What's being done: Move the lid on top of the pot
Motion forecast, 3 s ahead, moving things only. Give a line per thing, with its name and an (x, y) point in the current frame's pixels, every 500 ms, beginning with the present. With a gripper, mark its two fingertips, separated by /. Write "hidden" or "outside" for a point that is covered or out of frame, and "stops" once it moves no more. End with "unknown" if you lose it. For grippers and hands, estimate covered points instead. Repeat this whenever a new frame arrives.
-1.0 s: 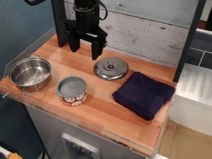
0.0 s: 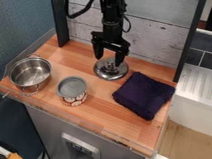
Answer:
round steel pot lid: (111, 68) (111, 68) (111, 69) (75, 47) (33, 54) (27, 66) (31, 69)
black robot gripper: (98, 59)/(117, 66) (105, 66)/(114, 69) (107, 67)/(114, 69) (69, 46)/(79, 49) (27, 53)/(38, 56) (21, 66)/(32, 67) (26, 70)/(35, 70)

